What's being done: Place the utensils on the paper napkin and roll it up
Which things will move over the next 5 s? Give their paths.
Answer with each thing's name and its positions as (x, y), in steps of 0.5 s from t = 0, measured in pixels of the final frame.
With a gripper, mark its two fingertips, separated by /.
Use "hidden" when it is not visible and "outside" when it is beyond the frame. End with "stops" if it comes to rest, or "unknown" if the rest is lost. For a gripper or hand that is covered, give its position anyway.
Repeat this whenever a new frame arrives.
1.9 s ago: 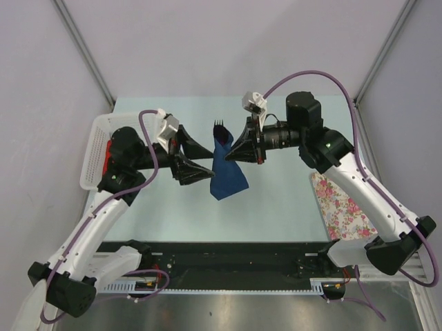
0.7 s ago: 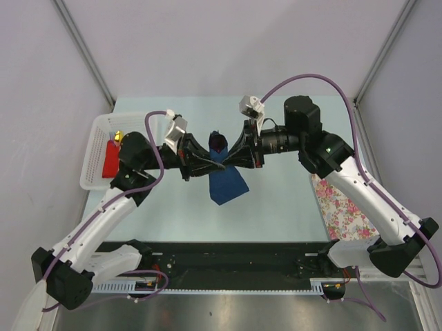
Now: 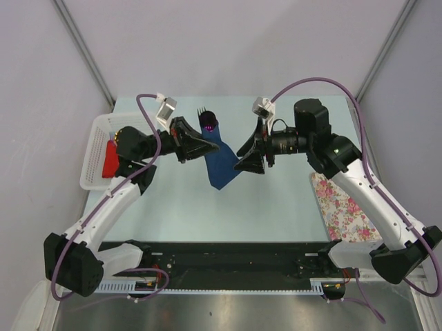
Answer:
blue napkin roll with fork and spoon: (218, 152) (217, 147) (218, 148) (218, 132) (213, 124) (209, 120) (208, 120) (208, 121) (206, 122) (205, 118) (204, 111)
robot's left gripper: (219, 145)/(219, 145) (219, 142)/(219, 142) (225, 148)/(225, 148) (219, 124)/(219, 124) (210, 113)/(210, 113) (211, 112)/(211, 112) (212, 115)/(212, 115) (213, 116)/(213, 116) (214, 118)/(214, 118) (195, 109)/(200, 114) (199, 117)/(202, 118)
robot's right gripper: (234, 167)/(236, 155) (234, 155)/(234, 155) (227, 156)/(227, 156) (240, 133)/(248, 125) (232, 122)/(239, 113) (217, 133)/(223, 123) (215, 139)/(221, 128) (211, 145)/(214, 136) (209, 143)/(209, 141) (206, 137)/(206, 137) (204, 130)/(204, 130)

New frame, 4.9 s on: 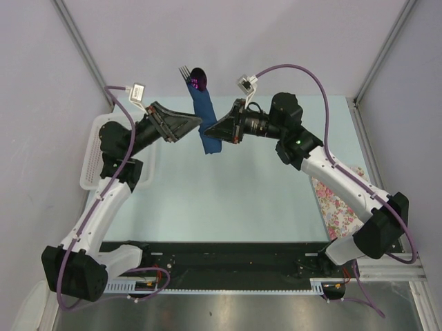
blue napkin roll with fork and spoon: (204, 112) (202, 109) (200, 110) (193, 113) (155, 119) (140, 140) (141, 151) (145, 155) stops
robot's left gripper: (198, 116)/(201, 118) (204, 120)/(205, 121) (205, 119)/(205, 119) (198, 123)/(198, 123) (159, 128)/(159, 128) (137, 146)/(137, 146) (144, 161)/(144, 161) (148, 159)/(148, 159) (149, 161)/(150, 160) (143, 161)/(149, 158) (127, 154)/(144, 149)
robot's right gripper: (205, 131)/(205, 131) (202, 129)/(202, 129) (200, 130)/(200, 130) (197, 140)/(204, 130) (211, 130)/(221, 121) (212, 133)/(223, 125) (212, 133)/(223, 126) (211, 132)/(222, 125) (211, 130)/(222, 124) stops

